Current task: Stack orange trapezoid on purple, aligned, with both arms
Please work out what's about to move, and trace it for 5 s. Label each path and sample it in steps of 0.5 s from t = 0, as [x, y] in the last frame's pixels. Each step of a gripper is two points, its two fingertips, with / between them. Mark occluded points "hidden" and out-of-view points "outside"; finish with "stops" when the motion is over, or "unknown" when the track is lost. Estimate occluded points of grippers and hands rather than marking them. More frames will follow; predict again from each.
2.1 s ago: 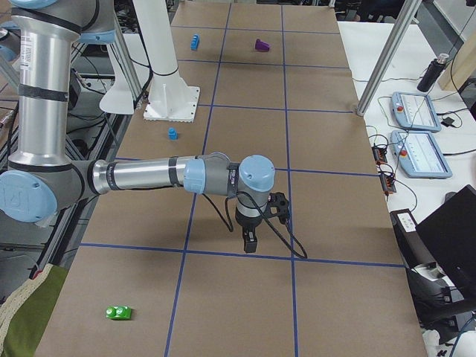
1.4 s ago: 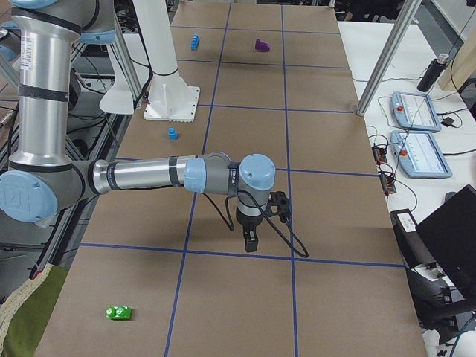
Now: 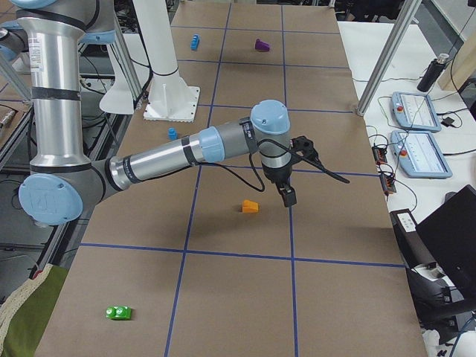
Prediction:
purple trapezoid block: [262, 46] [262, 46] [262, 46] [262, 46] [262, 46] [262, 49] [262, 53] [262, 57] [258, 77] [254, 99] [254, 101]
robot's left gripper: outside [274, 7]/[269, 13] [268, 29]/[265, 34] [263, 40]/[260, 46] [259, 46]/[257, 51] [258, 47]/[257, 50] [259, 46]/[258, 49] [260, 50]/[259, 53] [251, 81]/[251, 84] [250, 99]/[250, 103] [250, 104]/[250, 108]
robot's right gripper: [275, 183]/[288, 205] [275, 176]/[287, 196] [274, 171]/[285, 191] [273, 172]/[284, 191] [273, 173]/[284, 192] stops

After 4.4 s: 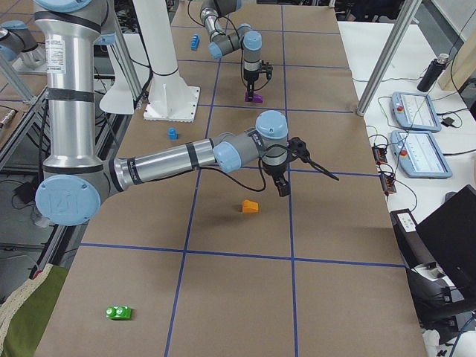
robot's left gripper: [249, 98]/[249, 101] [250, 103]/[250, 107] [250, 104]/[250, 108] [251, 104]/[251, 108] [251, 104]/[251, 108] [251, 105]/[250, 109] [250, 105]/[250, 109] [251, 102]/[250, 111] [254, 94]/[253, 104] [259, 64]/[255, 73] [277, 29]/[270, 38]
robot's right gripper: [271, 175]/[282, 194] [271, 175]/[282, 195] [271, 175]/[282, 195] [271, 175]/[282, 195] [271, 175]/[282, 195] [271, 176]/[282, 195] [271, 176]/[282, 195] [271, 176]/[282, 195] [271, 175]/[282, 195] [266, 174]/[274, 194] [255, 177]/[260, 197]

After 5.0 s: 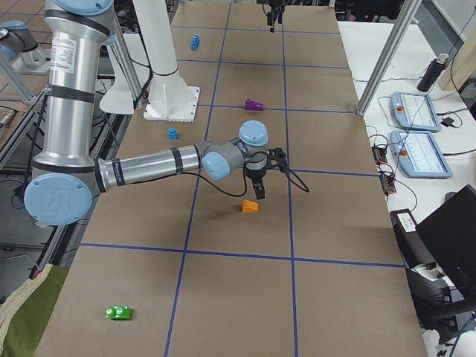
orange trapezoid block: [250, 207] [250, 207] [250, 207] [250, 208] [254, 204] [263, 191] [266, 168] [262, 132] [258, 96] [255, 95] [253, 95]
robot's left gripper: [276, 30]/[269, 39] [275, 22]/[270, 29] [275, 22]/[270, 30] [275, 23]/[270, 30] [274, 23]/[269, 30] [274, 23]/[269, 30] stops
robot's right gripper: [255, 177]/[261, 196] [252, 192]/[256, 211] [249, 199]/[252, 216] [249, 205]/[250, 213] [249, 205]/[250, 212] [255, 196]/[256, 203] [273, 164]/[275, 170] [270, 121]/[271, 127] [258, 94]/[257, 98] [254, 88]/[253, 92] [251, 92]/[251, 96]

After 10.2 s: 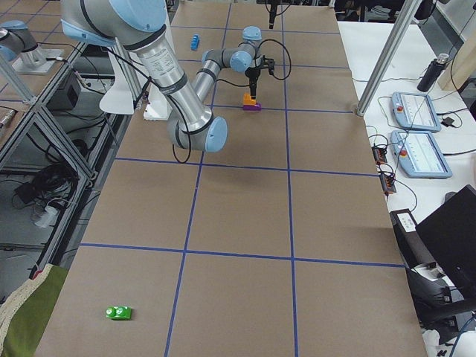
robot's left gripper: [270, 23]/[269, 31] [269, 22]/[267, 30] [269, 13]/[267, 21] outside/[264, 8] outside/[260, 2] stops
robot's right gripper: [254, 88]/[255, 100] [276, 104]/[280, 117] [291, 144]/[301, 160] [278, 188]/[289, 207] [265, 214]/[272, 237] [264, 218]/[270, 242] [263, 220]/[268, 243] [260, 225]/[264, 250] stops

